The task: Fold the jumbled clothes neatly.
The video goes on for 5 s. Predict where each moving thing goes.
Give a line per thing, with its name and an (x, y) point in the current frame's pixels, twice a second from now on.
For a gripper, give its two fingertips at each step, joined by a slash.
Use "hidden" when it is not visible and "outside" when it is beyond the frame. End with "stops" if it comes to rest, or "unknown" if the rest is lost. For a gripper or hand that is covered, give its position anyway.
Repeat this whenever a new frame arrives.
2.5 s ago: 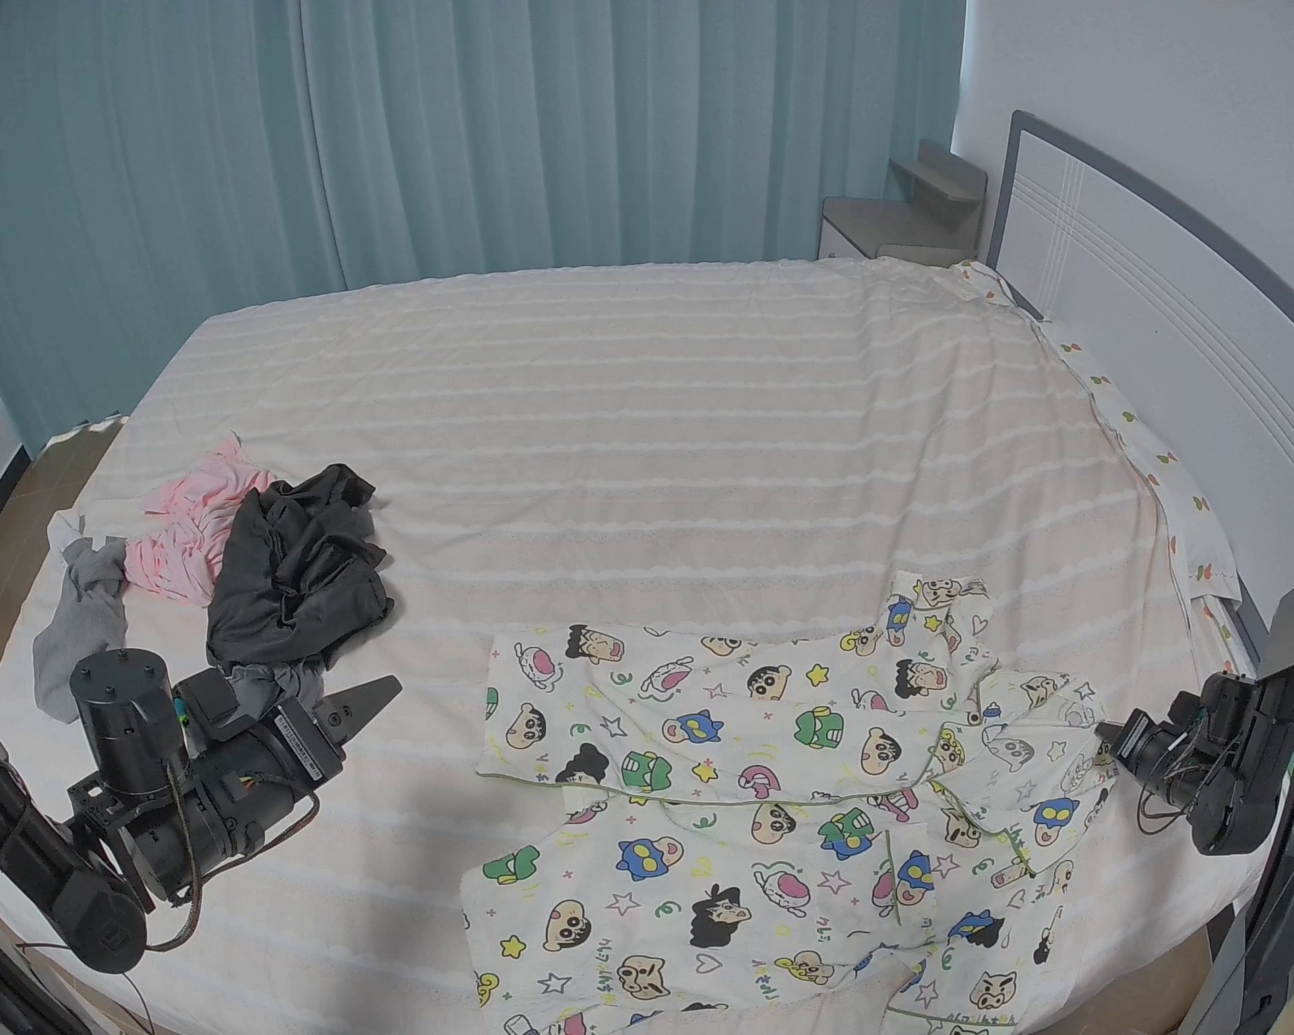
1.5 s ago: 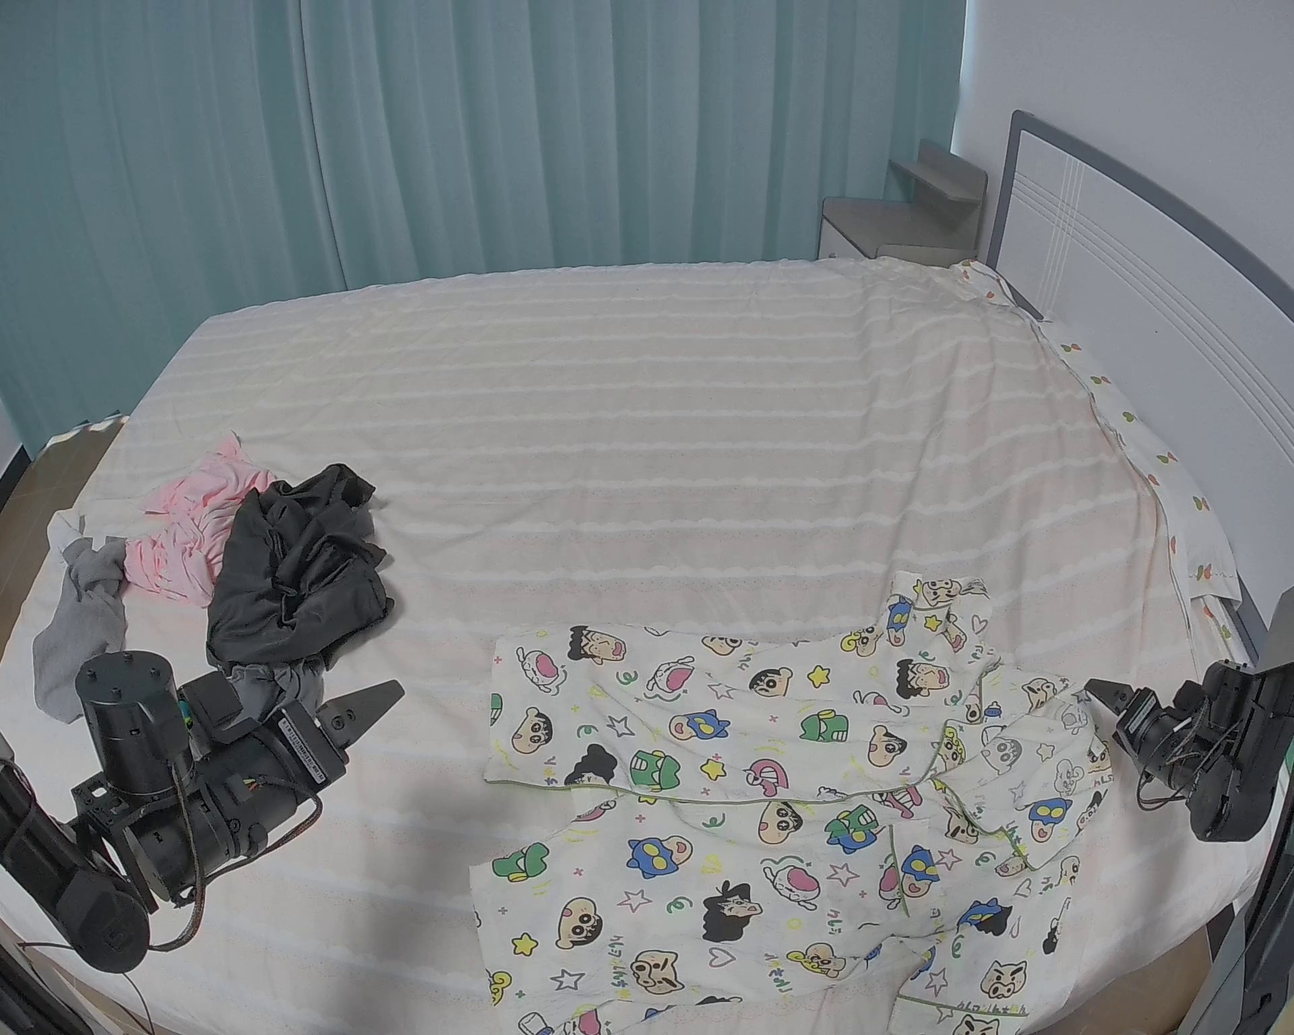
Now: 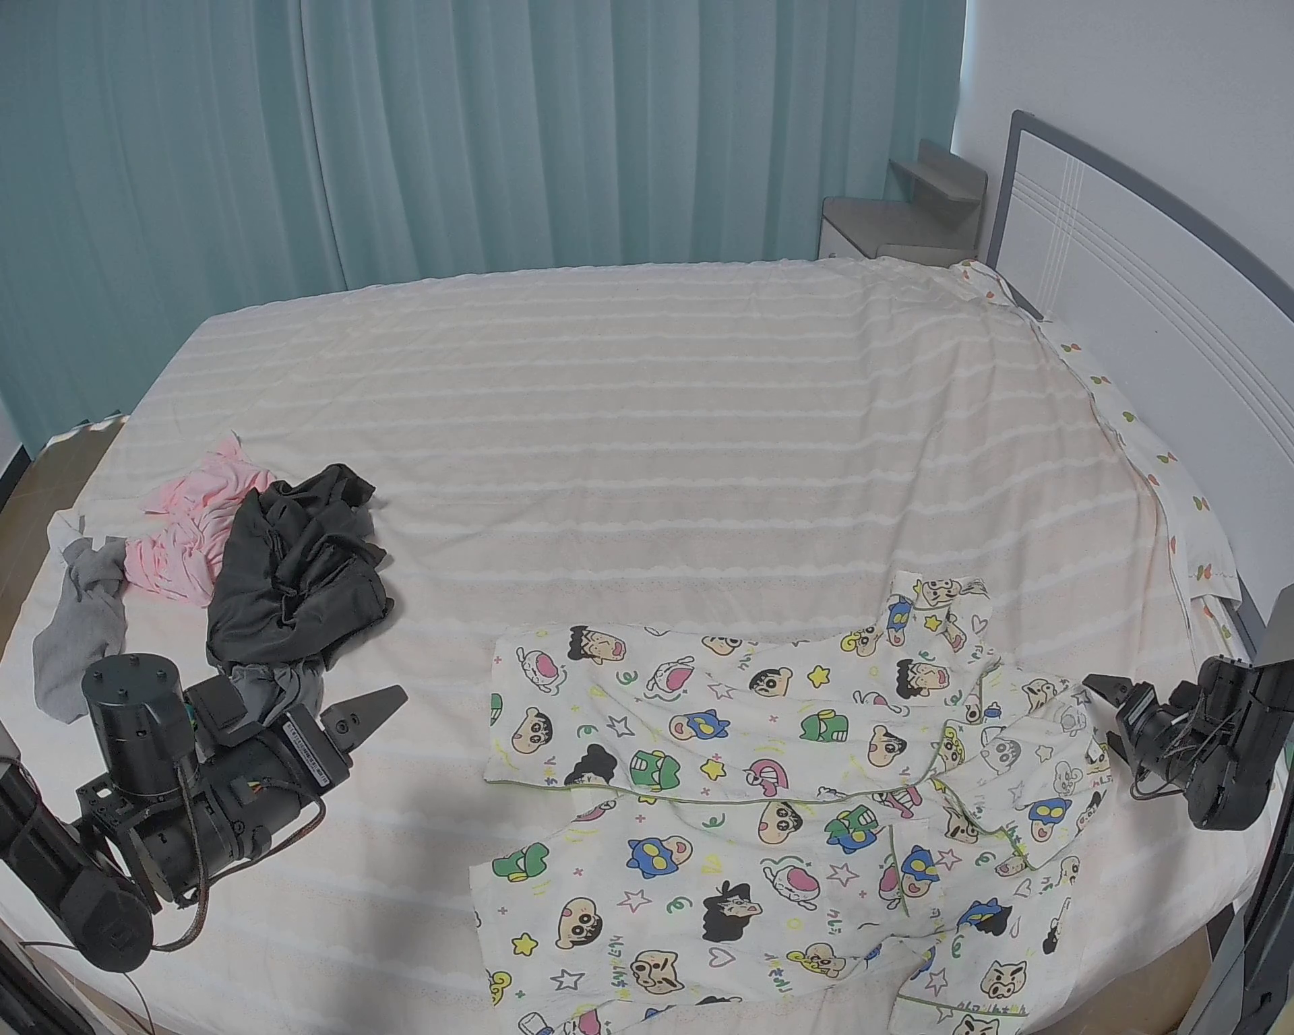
white cartoon-print pajama shirt: (791, 817) (791, 817) (791, 817) (799, 813) (801, 813) (801, 813) (801, 813) (799, 800) (793, 739) (786, 677) (786, 663)
robot's left gripper: (330, 740)/(392, 691) (331, 740)/(393, 691) (331, 742)/(393, 693) (326, 743)/(391, 694) (340, 757)/(407, 710) (403, 820)/(474, 775) (408, 831)/(480, 788) (425, 846)/(500, 806) stops
robot's right gripper: (1089, 673)/(1109, 726) (1091, 701)/(1094, 709) (1108, 689)/(1109, 691) (1129, 689)/(1130, 691) (1132, 689)/(1133, 691) (1133, 678)/(1134, 680) (1110, 668)/(1144, 713) (1088, 684)/(1127, 723) (1052, 718)/(1096, 751) (1018, 793)/(1063, 817) (987, 799)/(1033, 820)

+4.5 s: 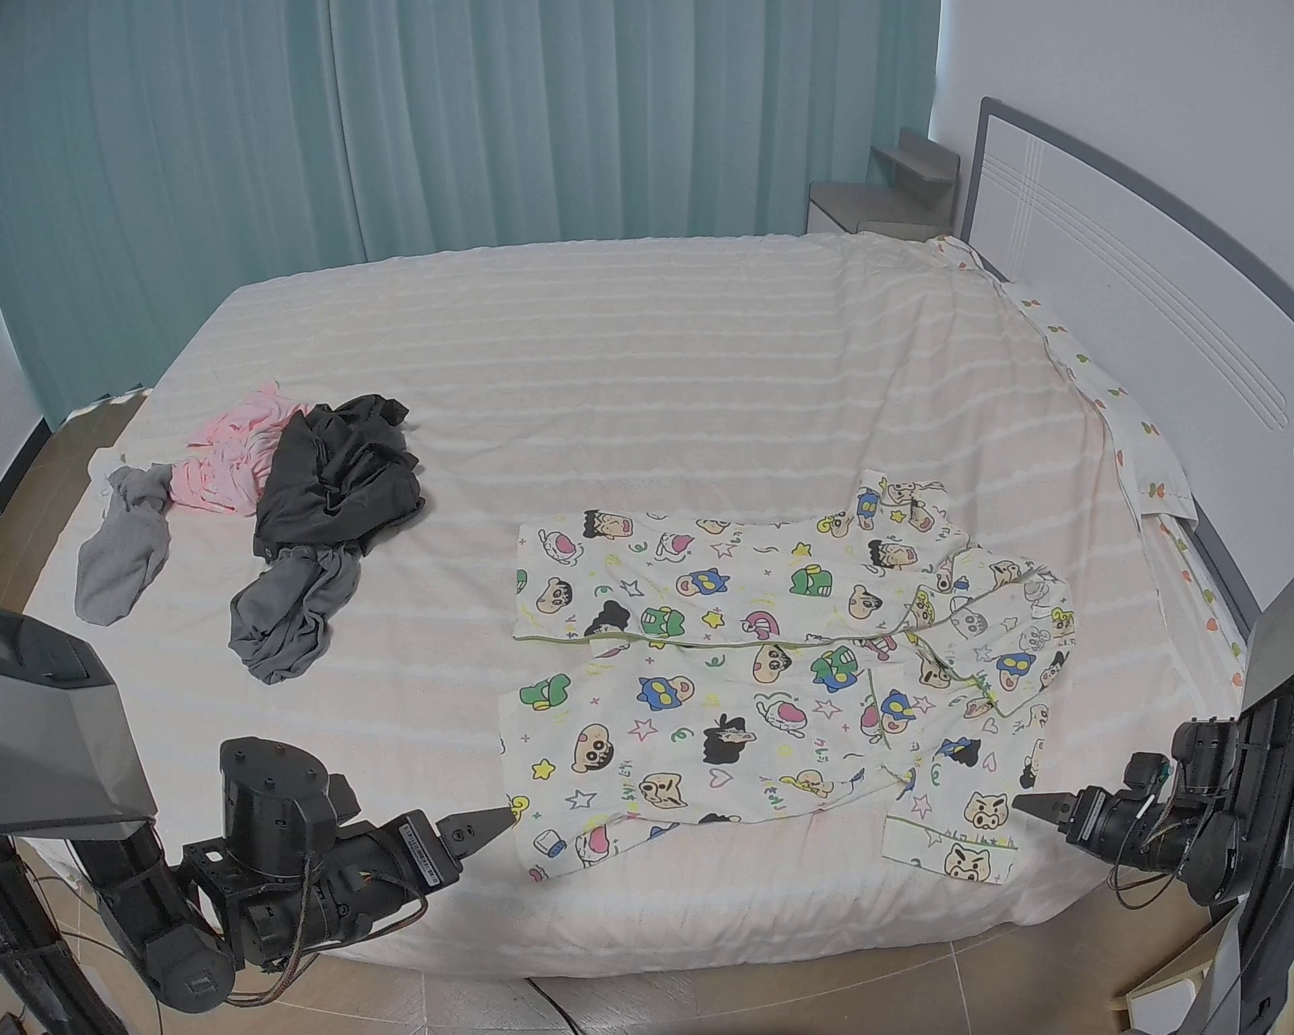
robot's left gripper: (428, 851)/(504, 811) (428, 851)/(504, 811) (428, 849)/(504, 809) (428, 849)/(504, 809) (421, 846)/(498, 805) (423, 852)/(500, 812) (435, 874)/(517, 840) (464, 883)/(547, 849) (488, 867)/(569, 832) (507, 871)/(589, 842) (535, 842)/(620, 820)
robot's right gripper: (1018, 793)/(1063, 817) (987, 799)/(1033, 820) (962, 792)/(1009, 813) (954, 815)/(1002, 835) (989, 838)/(992, 839) (1052, 810)/(1055, 812) (1091, 804)/(1093, 805) (1103, 815)/(1105, 816) (1104, 816)/(1106, 817) (1090, 826)/(1103, 830) (1069, 817)/(1120, 833)

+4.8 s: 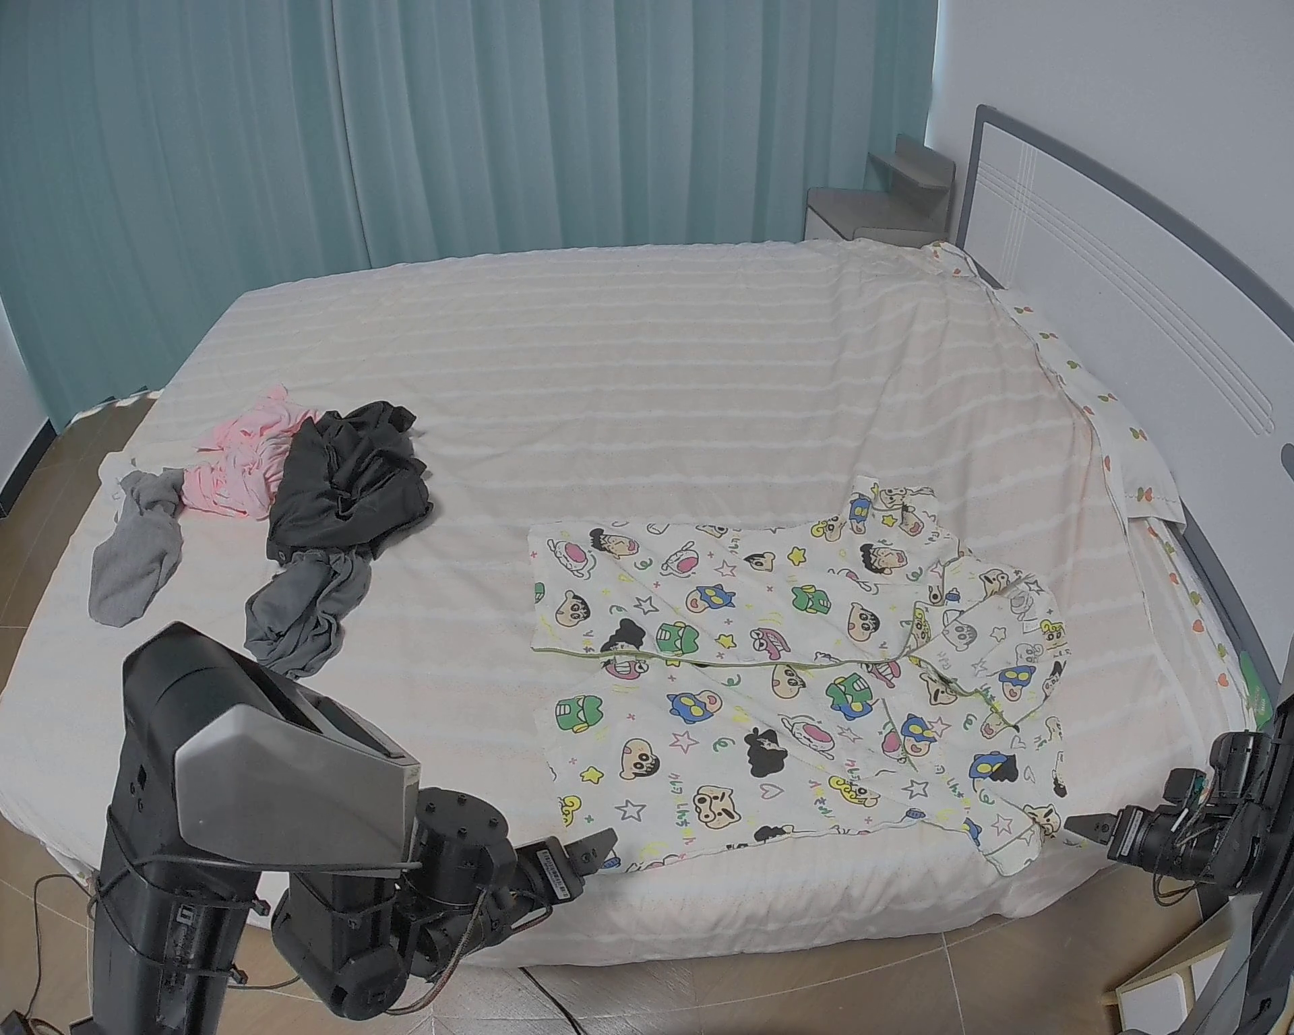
robot's left gripper: (522, 854)/(606, 829) (541, 834)/(627, 815) (585, 834)/(589, 833) (554, 858)/(557, 858) (538, 856)/(542, 856) (542, 834)/(631, 818) (572, 833)/(654, 824) (590, 847)/(595, 847) (571, 851)/(576, 851) (564, 850)/(603, 846) (559, 831)/(651, 820)

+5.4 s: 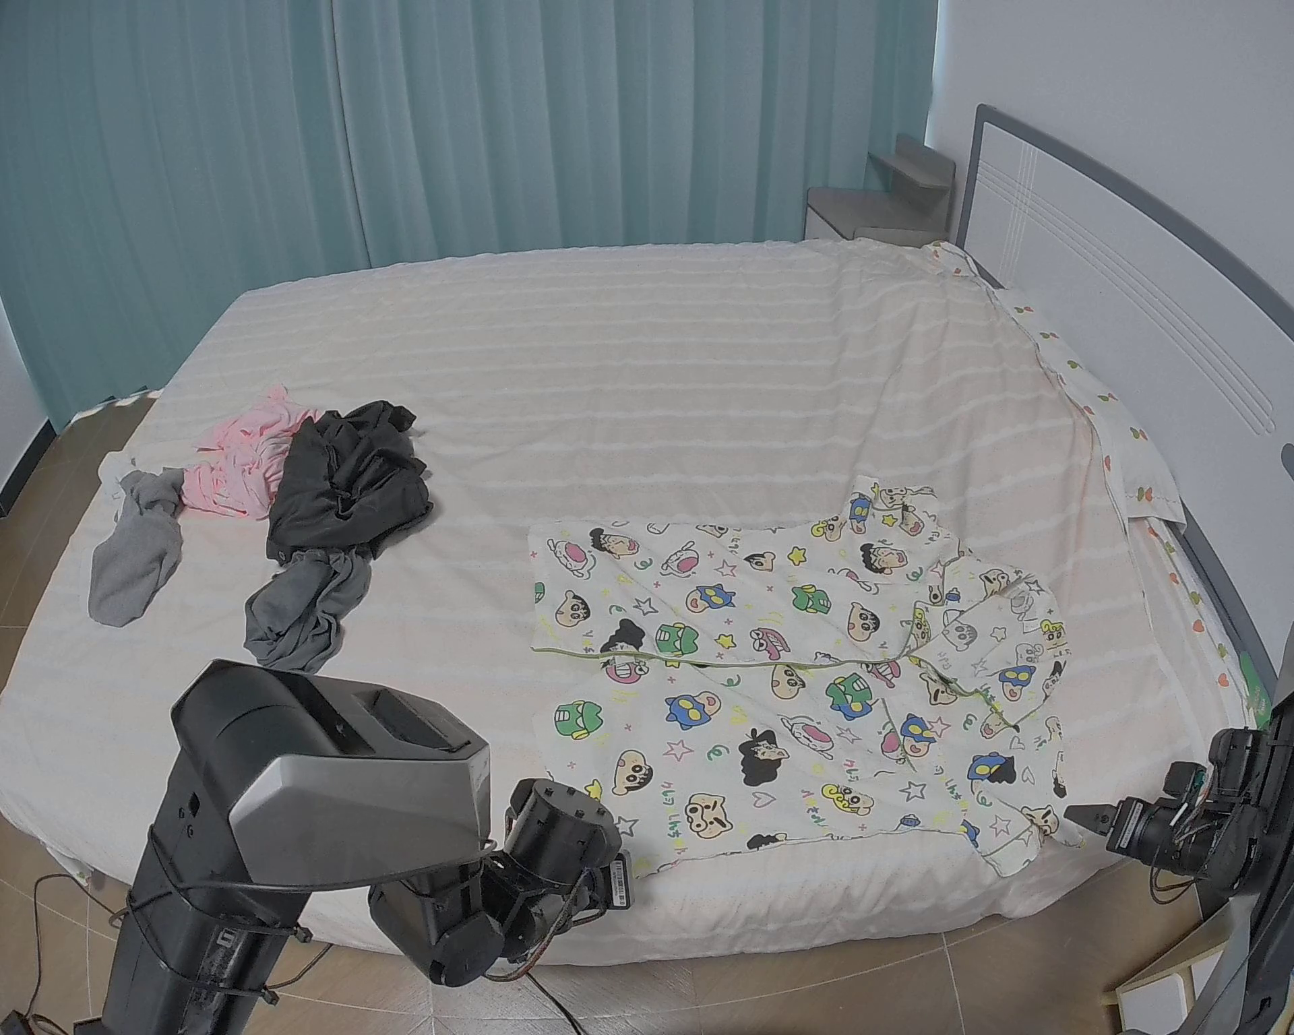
white cartoon-print pajama shirt: (801, 693) (801, 693) (801, 693) (801, 693) (802, 708) (805, 743) (808, 779) (807, 792) (756, 796) (712, 805) (712, 805)
robot's left gripper: (599, 849)/(604, 849) (556, 859)/(560, 859) (551, 864)/(555, 864) (551, 856)/(556, 855) (549, 805)/(552, 804) (548, 802)/(552, 800) (550, 803)/(553, 802) (555, 805)/(559, 803) (555, 808)/(559, 807) (527, 761)/(531, 759) (484, 696)/(493, 693)
robot's right gripper: (1070, 807)/(1120, 824) (1072, 804)/(1121, 821) (1068, 780)/(1115, 803) (1054, 740)/(1102, 763) (1058, 685)/(1099, 726) (1057, 662)/(1093, 711) (1052, 661)/(1088, 709) (1049, 665)/(1086, 713) (1040, 662)/(1078, 708) (977, 638)/(1023, 679) (975, 636)/(1019, 682)

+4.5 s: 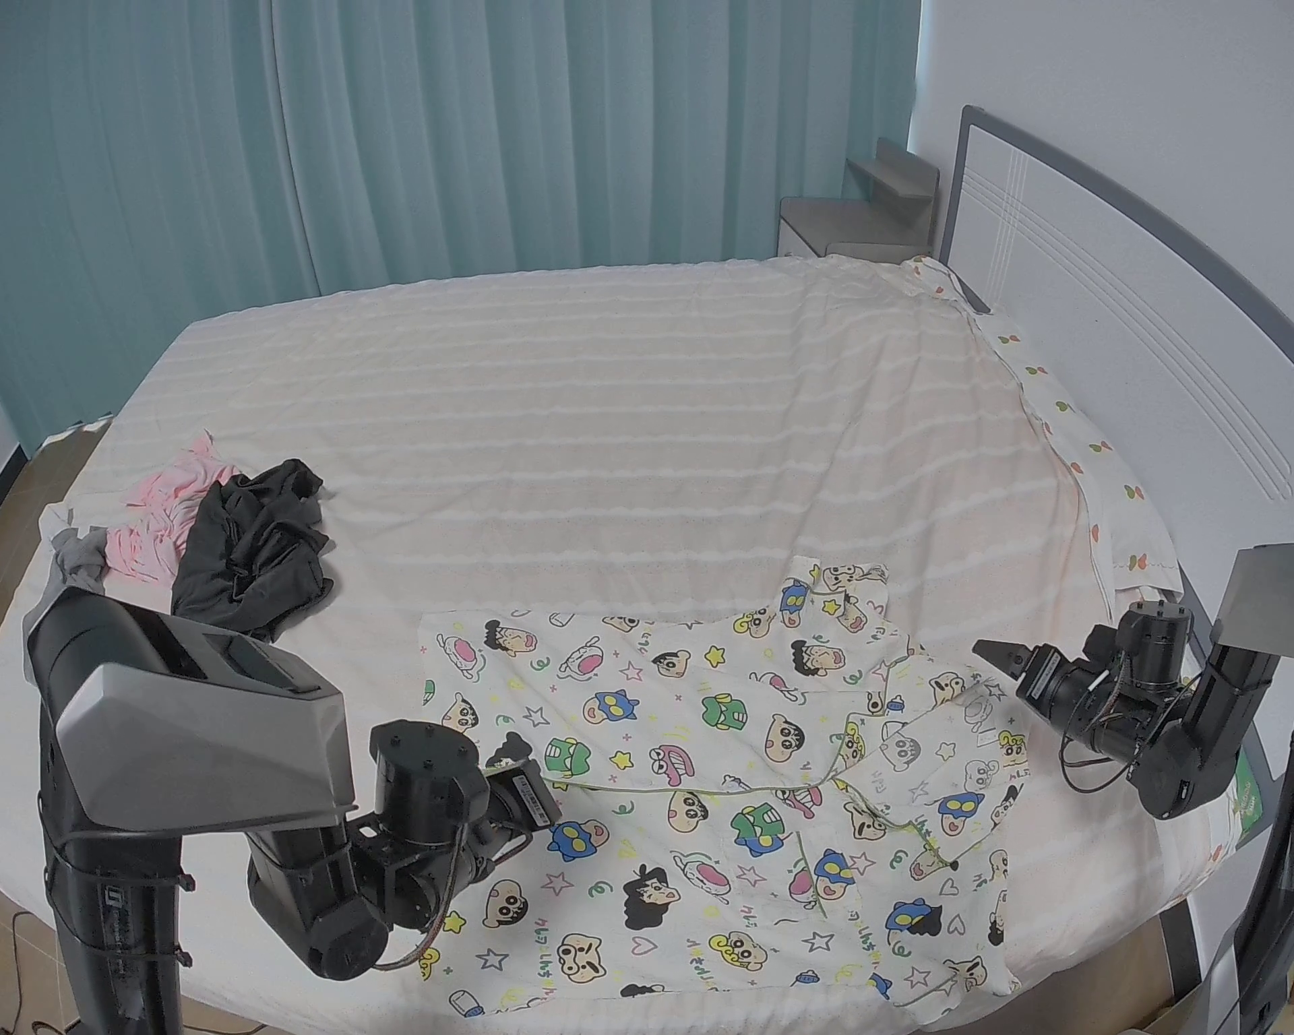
robot's left gripper: (527, 761)/(531, 759) (484, 696)/(493, 693) (414, 640)/(494, 603) (415, 662)/(485, 618) (423, 657)/(486, 615) (447, 647)/(450, 645) (419, 616)/(421, 614) (392, 643)/(395, 641) (391, 705)/(394, 703) (396, 742)/(398, 739) (398, 757)/(401, 754)
robot's right gripper: (977, 638)/(1023, 679) (975, 636)/(1019, 682) (983, 645)/(1025, 693) (991, 650)/(1029, 702) (990, 654)/(1028, 706) (989, 656)/(1027, 707) (989, 654)/(1027, 705) (955, 632)/(998, 682) (894, 532)/(951, 576) (851, 551)/(914, 585) (839, 593)/(874, 608)

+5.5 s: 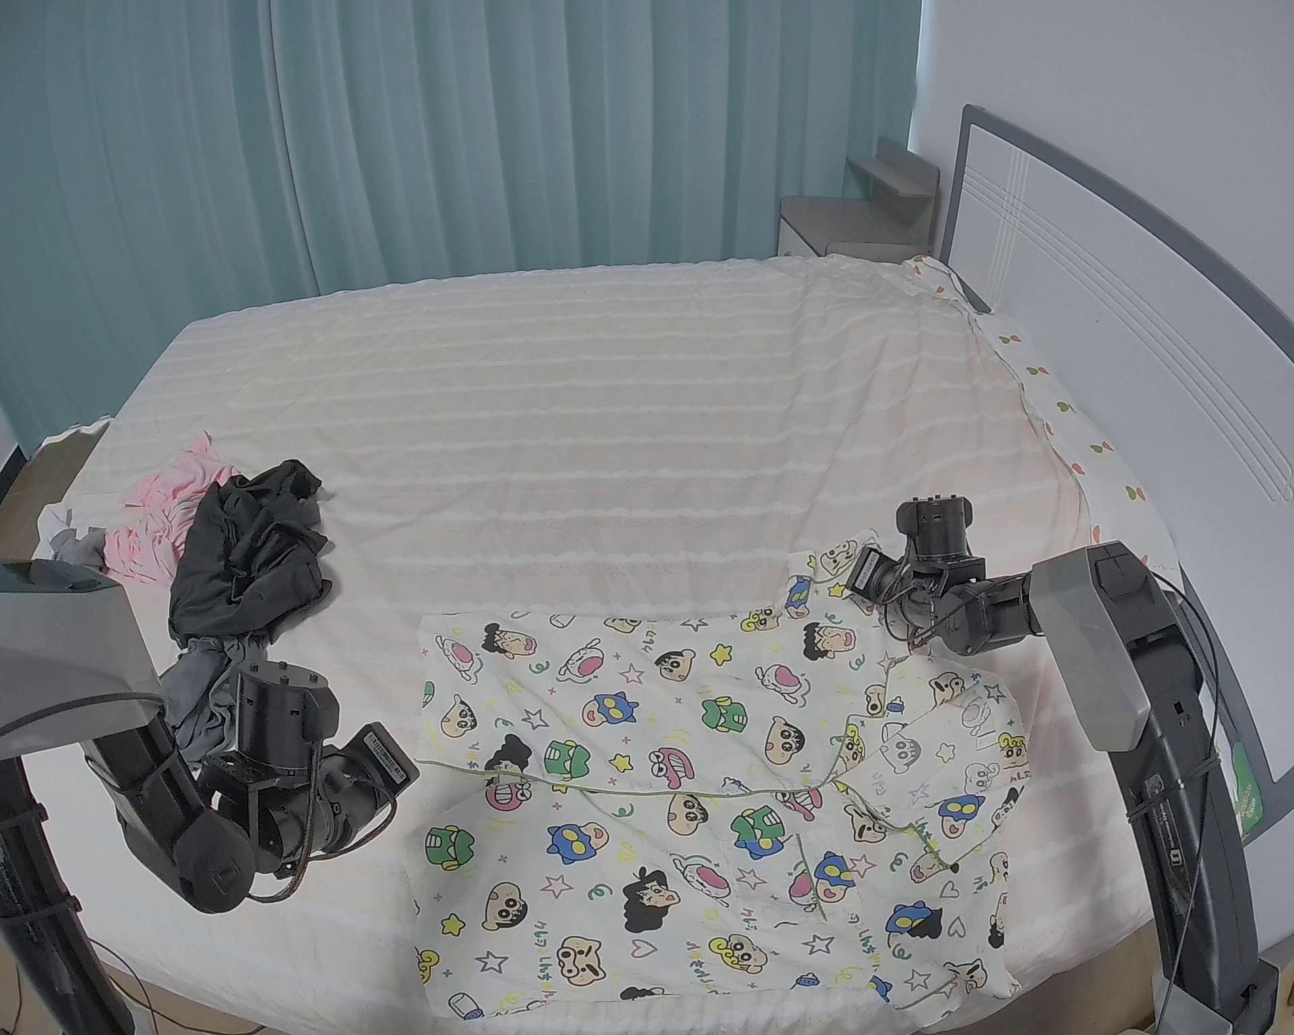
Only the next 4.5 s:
robot's left gripper: (401, 763)/(404, 760) (404, 767)/(407, 764) (408, 768)/(411, 765) (408, 762)/(410, 760) (413, 767)/(416, 764) (426, 778)/(430, 775) (433, 784)/(436, 782) (405, 800)/(409, 798) (381, 787)/(385, 785) (379, 785)/(383, 783)
robot's right gripper: (862, 570)/(864, 572) (872, 560)/(874, 562) (869, 578)/(878, 583) (856, 476)/(916, 516) (894, 442)/(962, 481) (948, 592)/(1026, 610) (1016, 800)/(1094, 803) (1087, 857)/(1160, 843) (1187, 860)/(1250, 824) (1221, 863)/(1284, 819)

